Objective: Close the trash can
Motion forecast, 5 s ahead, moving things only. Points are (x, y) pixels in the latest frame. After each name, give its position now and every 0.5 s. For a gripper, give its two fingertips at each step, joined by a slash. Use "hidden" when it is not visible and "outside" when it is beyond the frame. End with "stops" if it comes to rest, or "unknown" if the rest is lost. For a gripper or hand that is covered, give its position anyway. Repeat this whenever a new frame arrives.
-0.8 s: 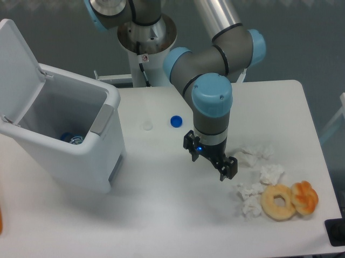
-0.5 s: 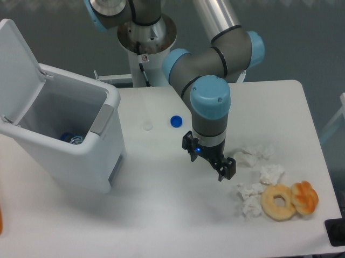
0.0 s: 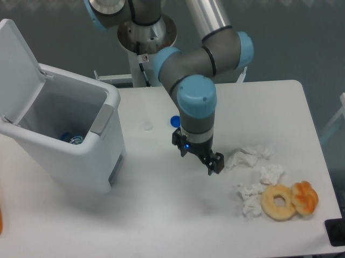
gripper: (210, 172)/(185, 156) (198, 153)/(168, 141) (152, 147)/(111, 140) (113, 120)/(66, 109) (31, 83)/outside (20, 52)/outside (16, 49)/outside (24, 55)/outside (34, 60)/outside (42, 60)/outside (54, 64)/(6, 51)

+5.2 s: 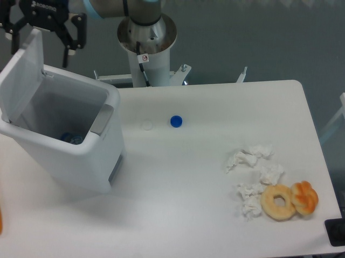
white trash can lid: (21, 76) (30, 81) (41, 91) (50, 99) (53, 102) (54, 104) stops
gripper: (61, 65)/(13, 52) (78, 73)/(31, 62) (101, 90)/(56, 82) (115, 108)/(75, 101) (121, 116)/(81, 109) (123, 118)/(83, 111) (126, 120)/(87, 115) (127, 123)/(88, 118) (127, 124)/(88, 119) (127, 122)/(87, 116) (171, 129)/(132, 124)

